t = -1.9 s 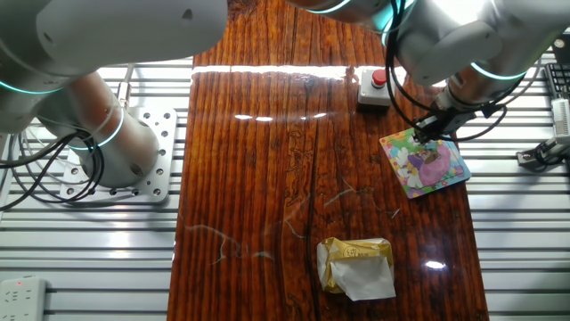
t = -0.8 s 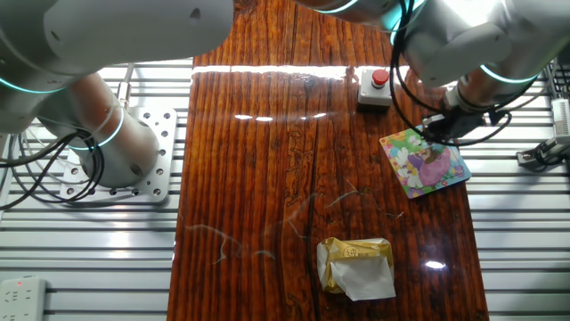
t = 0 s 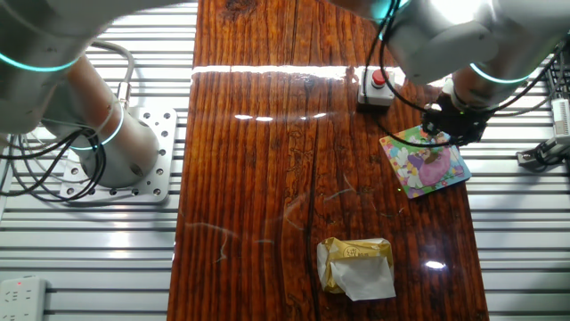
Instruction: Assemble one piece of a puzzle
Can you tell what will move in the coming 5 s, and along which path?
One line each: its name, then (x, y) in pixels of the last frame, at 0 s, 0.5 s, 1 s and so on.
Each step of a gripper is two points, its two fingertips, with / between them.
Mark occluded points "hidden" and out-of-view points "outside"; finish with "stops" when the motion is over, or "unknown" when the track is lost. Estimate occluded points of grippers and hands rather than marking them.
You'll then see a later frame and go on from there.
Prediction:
gripper: (432, 139)/(443, 145) (433, 138)/(442, 146) (433, 137)/(439, 147) (432, 138)/(436, 149) (432, 139)/(436, 150) (432, 140)/(435, 151) (431, 140)/(434, 151) (432, 140)/(432, 151) (433, 140)/(432, 151) stops

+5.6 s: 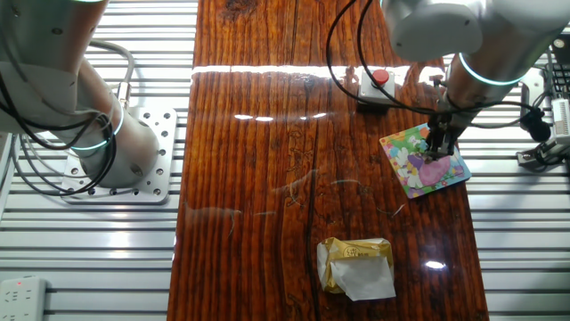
gripper: (431, 144)/(429, 155) (431, 144)/(429, 155) (431, 145)/(429, 156) (431, 145)/(429, 155) (431, 145)/(429, 155) (431, 145)/(429, 155) (431, 145)/(429, 155) (431, 142)/(429, 158) (435, 137)/(436, 154) (434, 133)/(443, 149) (434, 133)/(449, 144)

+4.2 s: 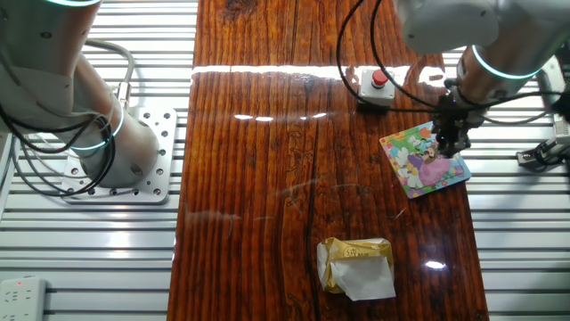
gripper: (435, 135)/(439, 151) (434, 133)/(446, 147) (433, 134)/(450, 143) (426, 137)/(443, 143) (425, 138)/(442, 144) (419, 137)/(446, 144) (419, 138)/(445, 144) (418, 141)/(444, 147) (416, 144)/(442, 150) stops

